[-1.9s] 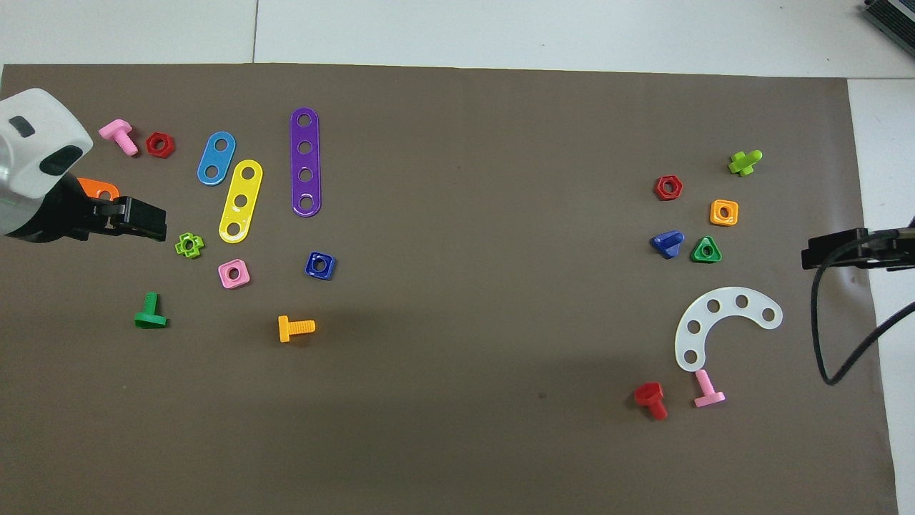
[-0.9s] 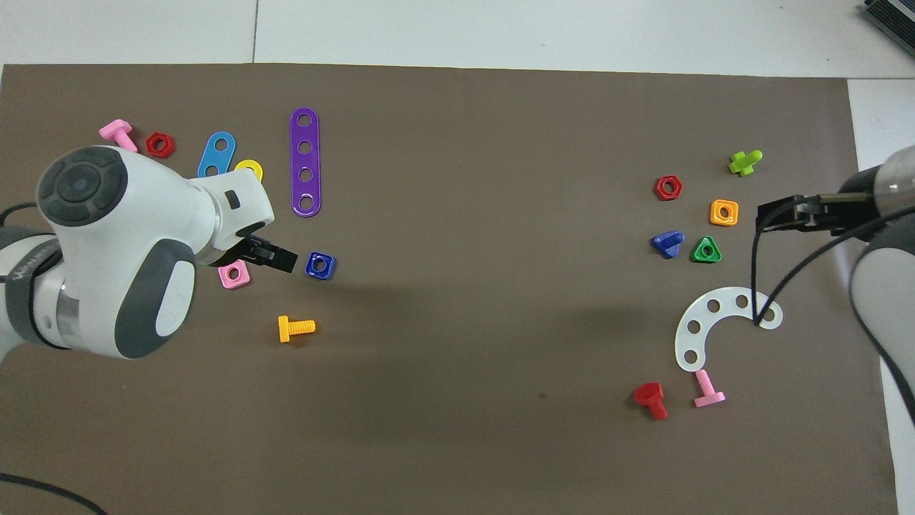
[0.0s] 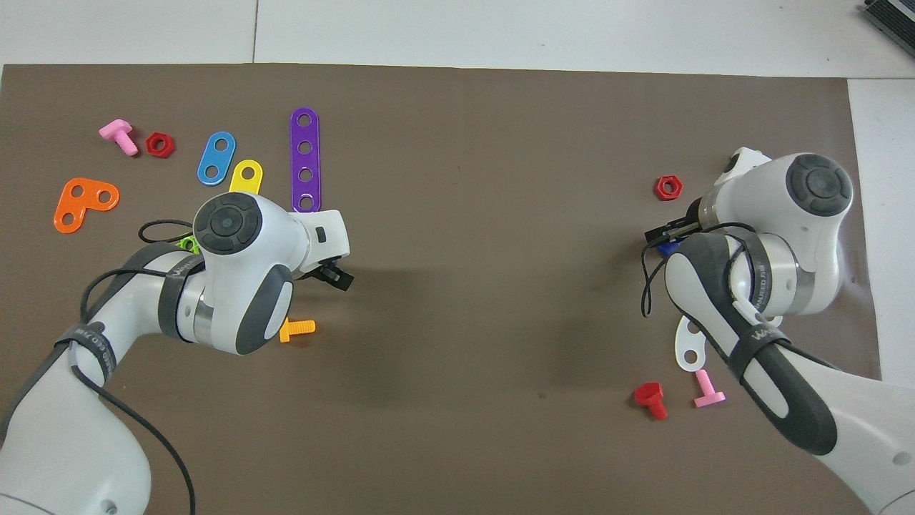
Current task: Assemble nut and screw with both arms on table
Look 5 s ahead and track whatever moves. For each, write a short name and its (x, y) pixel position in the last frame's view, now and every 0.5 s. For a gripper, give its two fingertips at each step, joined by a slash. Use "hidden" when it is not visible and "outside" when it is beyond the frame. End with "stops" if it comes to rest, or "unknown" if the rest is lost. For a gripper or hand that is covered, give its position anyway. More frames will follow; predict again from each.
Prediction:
blue square nut: hidden hidden hidden (326, 261) (310, 239) (300, 230) (300, 229) (317, 233) (340, 237) (377, 233) (407, 233)
blue screw: (666, 243) (666, 243) (666, 243) (666, 242) (661, 230) (563, 240) hidden hidden hidden (422, 255) (422, 255)
robot's left gripper: (339, 274)/(299, 251) (340, 276)/(303, 255) (334, 277)/(307, 260) (332, 270)/(311, 258) (331, 241)/(306, 237) (316, 232)/(289, 230) (316, 228)/(289, 229) (352, 238)/(325, 240) (354, 237)/(327, 239) (375, 223)/(348, 226) (430, 234)/(403, 237)
robot's right gripper: (697, 223)/(655, 236) (687, 236)/(660, 245) (689, 234)/(665, 241) (684, 236)/(665, 242) (675, 230)/(666, 233) (577, 223)/(565, 223) (476, 253)/(465, 252) (432, 256)/(421, 255) (443, 253)/(410, 251) (544, 214)/(486, 205) (734, 221)/(666, 213)

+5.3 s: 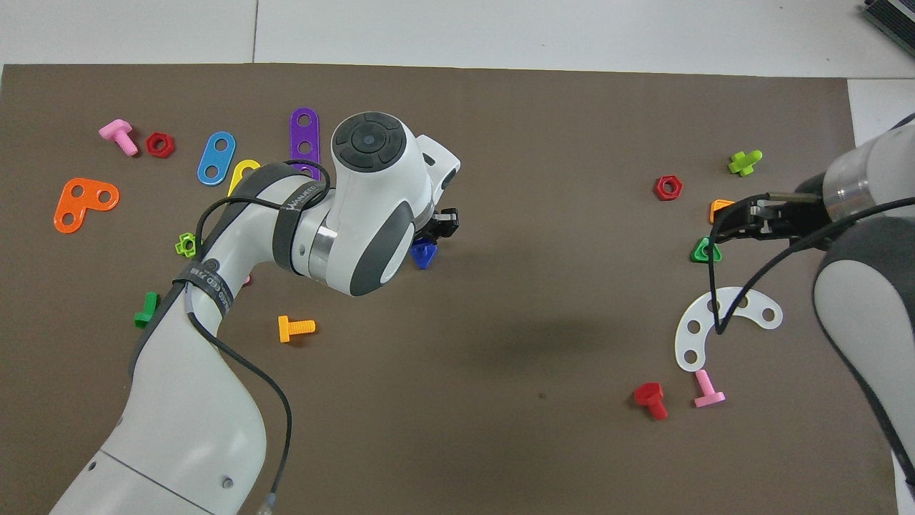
robot's left gripper: (431, 235)/(405, 239) (435, 240)/(410, 243) (436, 242)/(411, 245) (432, 240)/(407, 244) (431, 245)/(405, 249) (431, 249)/(406, 253) (431, 251)/(407, 255) (444, 240)/(395, 250) (380, 185)/(326, 202) (209, 188)/(145, 202) (132, 211)/(57, 219)
robot's right gripper: (807, 249)/(736, 243) (870, 274)/(798, 270) (902, 267)/(823, 263) (892, 259)/(814, 256) (900, 249)/(820, 248) stops

